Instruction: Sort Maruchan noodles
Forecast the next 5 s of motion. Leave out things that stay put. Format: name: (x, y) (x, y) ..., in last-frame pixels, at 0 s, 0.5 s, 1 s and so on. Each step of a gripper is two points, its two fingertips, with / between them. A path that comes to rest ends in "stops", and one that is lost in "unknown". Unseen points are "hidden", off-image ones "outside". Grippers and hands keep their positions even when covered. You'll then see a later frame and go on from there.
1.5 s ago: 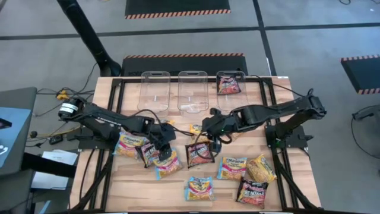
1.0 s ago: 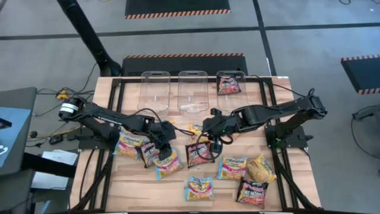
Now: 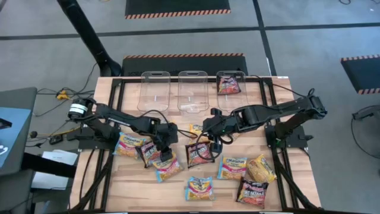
blue and yellow Maruchan noodle packet: (168, 166) (170, 164) (171, 163) (172, 161) (172, 159) (172, 157) stops
robot's left gripper: (171, 156)/(172, 159) (173, 157)/(173, 157) (178, 157)/(178, 157) (176, 151)/(176, 151) (176, 149)/(176, 149) (176, 147)/(176, 147) (178, 143)/(178, 143) (177, 133)/(177, 133) (170, 122)/(170, 122) (167, 120)/(167, 120) (166, 121)/(166, 121)
robot's right gripper: (202, 136)/(202, 132) (202, 136)/(202, 132) (202, 136)/(202, 132) (200, 137)/(200, 132) (190, 142)/(190, 135) (186, 146)/(186, 139) (187, 150)/(187, 142) (182, 145)/(182, 138) (177, 141)/(176, 134) (171, 139)/(171, 132) (171, 144)/(170, 137)

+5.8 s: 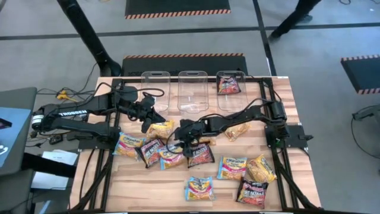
blue and yellow Maruchan noodle packet: (172, 156) (173, 157) (173, 156) (174, 149) (176, 138) (182, 117) (185, 101) (187, 89) (189, 80) (191, 82) (194, 84)
robot's right gripper: (175, 147)/(174, 141) (179, 149)/(178, 144) (179, 147)/(179, 147) (176, 145)/(176, 145) (181, 130)/(181, 130) (186, 113)/(186, 113) (194, 84)/(194, 84) (195, 70)/(196, 70) (193, 76)/(193, 76) (194, 79)/(195, 78) (196, 79)/(198, 76)

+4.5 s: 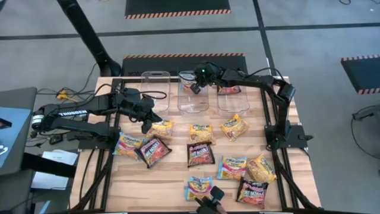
yellow Maruchan noodle packet: (160, 130) (160, 130) (160, 130) (160, 130) (160, 130) (160, 130) (160, 130) (160, 130) (163, 128) (164, 129) (169, 133)
robot's left gripper: (162, 120)/(162, 120) (162, 118)/(162, 118) (161, 119)/(161, 120) (160, 115)/(161, 118) (159, 126)/(159, 131) (158, 134)/(158, 140) (165, 136)/(165, 141) (167, 134)/(168, 140) (167, 132)/(167, 136) (168, 137)/(168, 137) (174, 135)/(174, 135)
robot's right gripper: (194, 79)/(195, 78) (196, 79)/(198, 76) (194, 77)/(197, 73) (197, 79)/(200, 74) (201, 89)/(203, 83) (199, 97)/(201, 90) stops

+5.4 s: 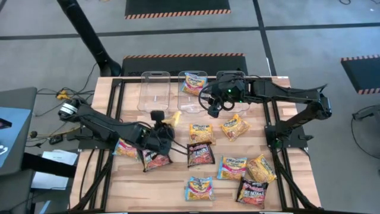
yellow Maruchan noodle packet: (170, 122) (159, 92) (158, 76) (162, 73) (160, 84) (157, 98) (157, 101) (157, 101) stops
robot's left gripper: (172, 124)/(172, 124) (160, 93)/(160, 93) (157, 76)/(157, 76) (155, 67)/(155, 67) (152, 84)/(152, 84) (158, 85)/(158, 85) (159, 71)/(160, 75) (160, 82)/(161, 85) (160, 90)/(161, 94) (160, 95)/(160, 100) (160, 98)/(160, 100)
robot's right gripper: (201, 99)/(202, 92) (201, 99)/(202, 92) (201, 99)/(202, 92) (201, 99)/(202, 92) (201, 99)/(202, 92) (201, 99)/(202, 93) (200, 100)/(202, 93) (200, 100)/(202, 93) (199, 101)/(201, 95) (199, 109)/(200, 103) (198, 110)/(200, 104)

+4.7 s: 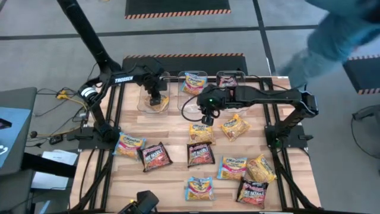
robot's left gripper: (159, 96)/(160, 101) (161, 100)/(161, 100) (161, 100)/(161, 100) (159, 103)/(159, 103) (157, 107)/(157, 107) (156, 107)/(156, 107) (158, 103)/(158, 105) (161, 97)/(162, 103) (158, 103)/(159, 108) (156, 106)/(157, 111) (156, 108)/(157, 110)

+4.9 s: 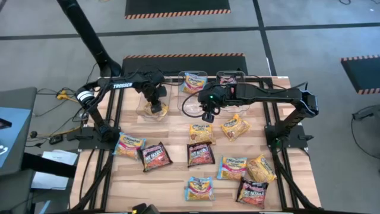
yellow Maruchan noodle packet: (156, 109) (155, 109) (158, 104) (162, 94) (163, 84) (164, 82) (164, 84) (164, 85) (163, 84) (157, 83) (157, 83)
robot's left gripper: (156, 107)/(157, 111) (157, 108)/(157, 108) (159, 100)/(159, 100) (162, 85)/(162, 85) (160, 78)/(160, 78) (160, 78)/(161, 78) (161, 84)/(163, 86) (159, 82)/(162, 83) (150, 86)/(153, 88) (145, 87)/(148, 88) (151, 84)/(154, 86)

